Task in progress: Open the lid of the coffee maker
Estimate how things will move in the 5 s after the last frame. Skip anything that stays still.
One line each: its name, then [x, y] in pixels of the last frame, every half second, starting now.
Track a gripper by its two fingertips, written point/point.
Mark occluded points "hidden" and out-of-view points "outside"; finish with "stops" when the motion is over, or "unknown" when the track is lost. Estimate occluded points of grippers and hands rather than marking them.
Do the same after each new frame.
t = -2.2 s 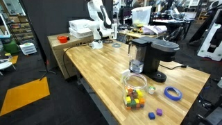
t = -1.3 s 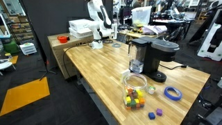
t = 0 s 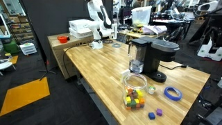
gripper: [205, 45]/[211, 53] [203, 45]/[211, 53] [200, 47]/[216, 55] [200, 47]/[216, 55] [196, 49]/[215, 57] [189, 49]/[206, 57] [189, 49]/[206, 57] [190, 49]/[207, 57] [193, 53]/[210, 61] [189, 54]/[204, 63] [190, 57]/[198, 62]

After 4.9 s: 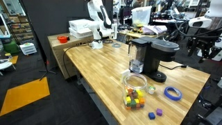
coffee maker lid with silver handle: [164, 45] [164, 45] [164, 45] [164, 45] [164, 45] [164, 45] [164, 45] [164, 45] [164, 45] [163, 43] [162, 41]
gripper: [189, 56]/[200, 63] [192, 58]/[194, 60] [190, 57]/[190, 57] [187, 55]/[188, 55] [185, 56]/[185, 56] [181, 53]/[181, 53] [179, 53]/[179, 53] [178, 52]/[179, 52] [178, 52]/[178, 52] [177, 48]/[177, 48] [176, 43]/[176, 44]

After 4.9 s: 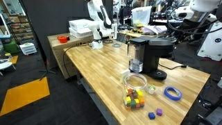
coffee maker lid with silver handle: [162, 41] [162, 41] [162, 40] [163, 38] [162, 37] [160, 36] stops
gripper: [176, 44]/[176, 44] [176, 42]/[176, 42] [176, 39]/[176, 39] [175, 31]/[175, 31] [172, 28]/[172, 28] [167, 25]/[167, 25] [165, 30]/[166, 30] [165, 30]/[169, 32] [165, 29]/[172, 33] [163, 25]/[173, 30] [164, 23]/[173, 27]

